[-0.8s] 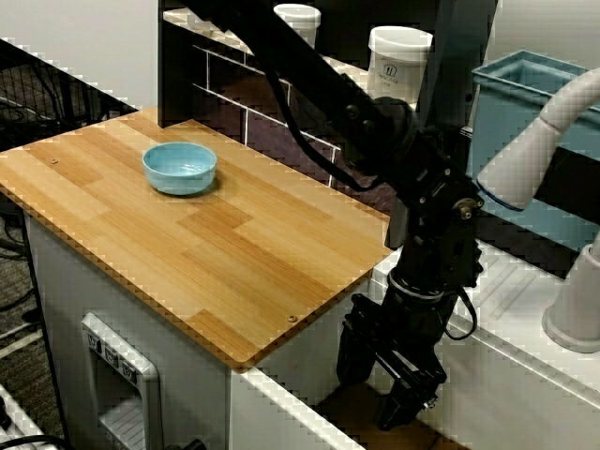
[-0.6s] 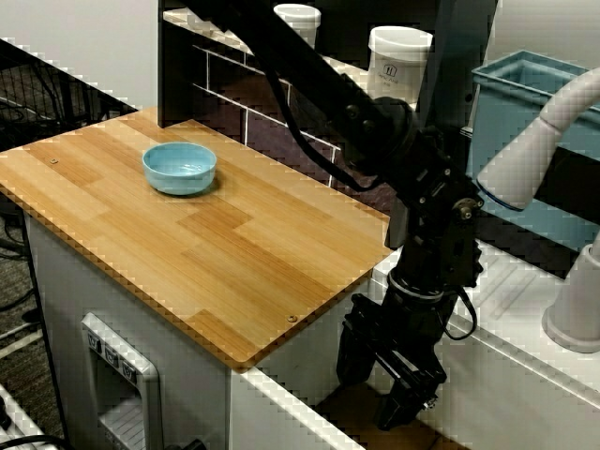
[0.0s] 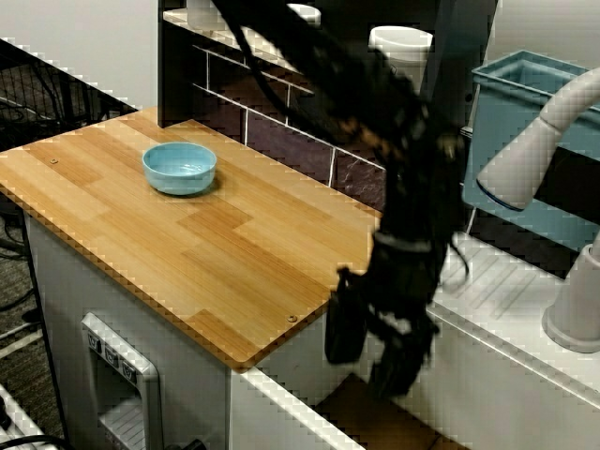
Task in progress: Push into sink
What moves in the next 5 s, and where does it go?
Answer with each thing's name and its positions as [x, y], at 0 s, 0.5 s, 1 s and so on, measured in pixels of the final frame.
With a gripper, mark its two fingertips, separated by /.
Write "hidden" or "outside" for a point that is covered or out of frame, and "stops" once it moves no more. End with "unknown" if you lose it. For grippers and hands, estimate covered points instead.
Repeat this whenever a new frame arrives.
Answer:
light blue bowl: [179, 169] [179, 169] [179, 169] [179, 169] [179, 169] [179, 169] [179, 169] [215, 195] [276, 238] [333, 292] [375, 388]
black robot gripper: [341, 360]/[386, 395] [286, 266]/[332, 289] [223, 183]/[271, 195] [159, 135]/[203, 140] [157, 140]/[199, 151] [170, 154]/[212, 171] [183, 167]/[225, 192] [225, 205]/[266, 232] [285, 258]/[328, 286] [339, 315]/[384, 344] [372, 385]/[419, 420]

